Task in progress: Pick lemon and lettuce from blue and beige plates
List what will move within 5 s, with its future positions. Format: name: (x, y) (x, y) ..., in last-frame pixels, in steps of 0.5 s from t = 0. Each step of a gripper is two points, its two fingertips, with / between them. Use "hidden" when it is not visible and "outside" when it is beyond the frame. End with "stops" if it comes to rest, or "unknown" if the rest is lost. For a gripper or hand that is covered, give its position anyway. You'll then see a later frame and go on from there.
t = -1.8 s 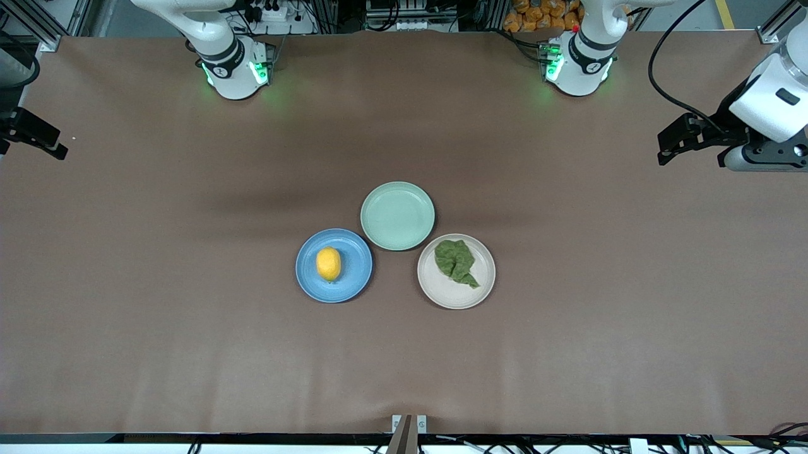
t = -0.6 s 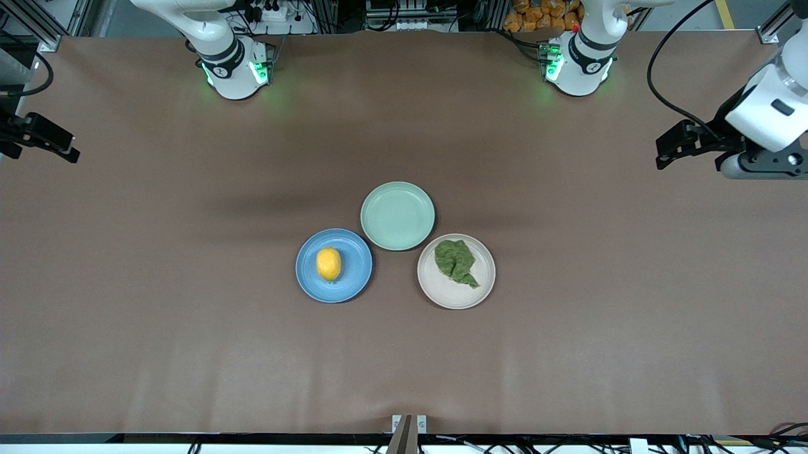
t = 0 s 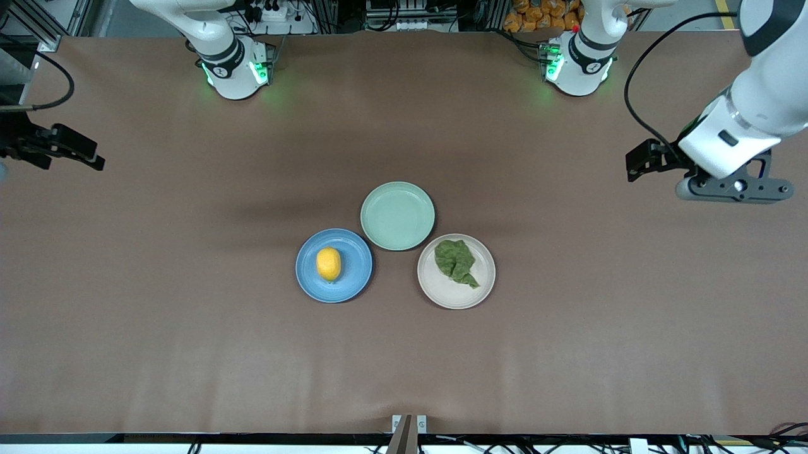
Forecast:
robot's left gripper: (631, 179)/(682, 182) (600, 207)/(648, 211) (543, 229)/(587, 229) (515, 254)/(556, 250) (490, 269)/(528, 265) (471, 277)/(507, 273) (453, 274)/(487, 272) (440, 270)/(473, 269) (441, 269)/(463, 269) (451, 273)/(451, 273) (460, 275)/(461, 274)
robot's right gripper: (54, 166)/(103, 166) (106, 190)/(151, 189) (139, 202)/(181, 200) (178, 222)/(219, 216) (224, 247)/(263, 241) (274, 260)/(309, 258) (295, 267)/(330, 265) (304, 267)/(337, 264) (311, 266)/(343, 263) (316, 265)/(344, 262) (322, 265)/(343, 263)

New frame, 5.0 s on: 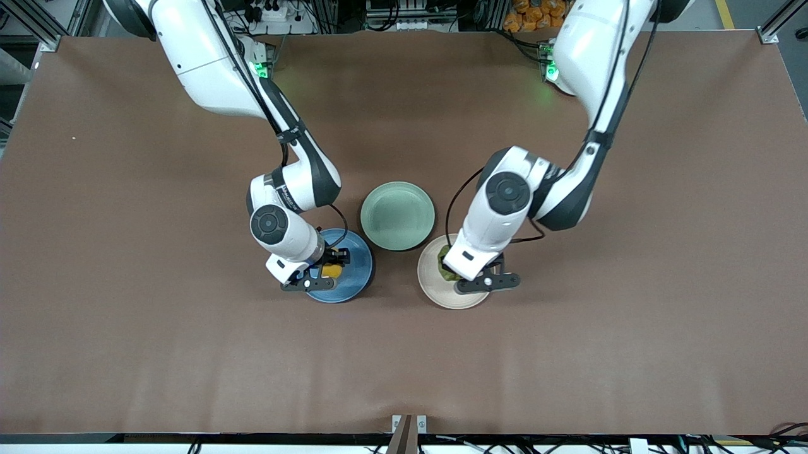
yellow lemon: (331, 264) (302, 263) (274, 262) (242, 261) (203, 262) (186, 261) (194, 261) (203, 260) stops
green lettuce leaf: (457, 265) (500, 272) (543, 280) (576, 287) stops
robot's left gripper: (462, 274)/(463, 274) (508, 285)/(509, 285) (548, 296)/(549, 295) (590, 294)/(591, 294) (575, 280)/(600, 280) (590, 248)/(627, 245) (599, 220)/(637, 216) (609, 221)/(649, 217) (641, 211)/(687, 207) (658, 190)/(709, 186) (673, 168)/(727, 164)
robot's right gripper: (322, 265)/(343, 263) (314, 265)/(335, 264) (284, 263)/(306, 262) (234, 262)/(257, 259) (192, 263)/(216, 258) (176, 262)/(199, 257) (184, 262)/(206, 258) (193, 261)/(215, 256) (192, 260)/(219, 255) (181, 258)/(215, 250) (155, 251)/(192, 242)

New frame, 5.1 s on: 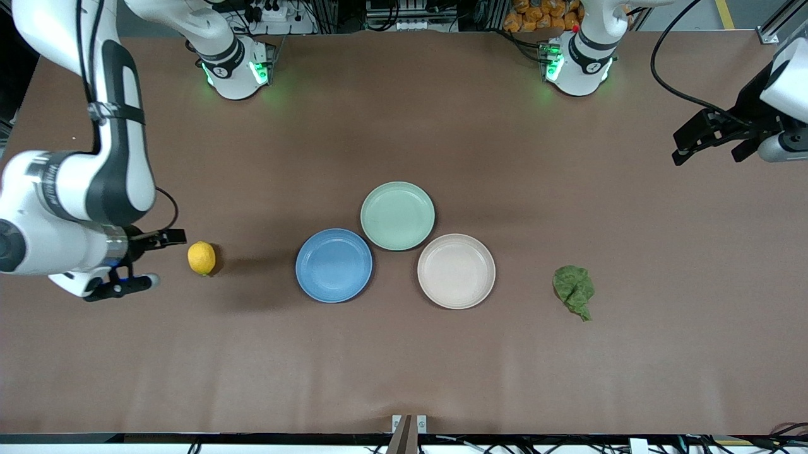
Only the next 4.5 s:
robot's right gripper: (145, 248)/(184, 239) (122, 240)/(164, 231) (103, 238)/(147, 228) (84, 223)/(127, 212) (67, 206)/(111, 194) (32, 190)/(78, 179) (24, 185)/(80, 173) (27, 170)/(80, 170) (26, 166)/(78, 170) (36, 159)/(86, 165)

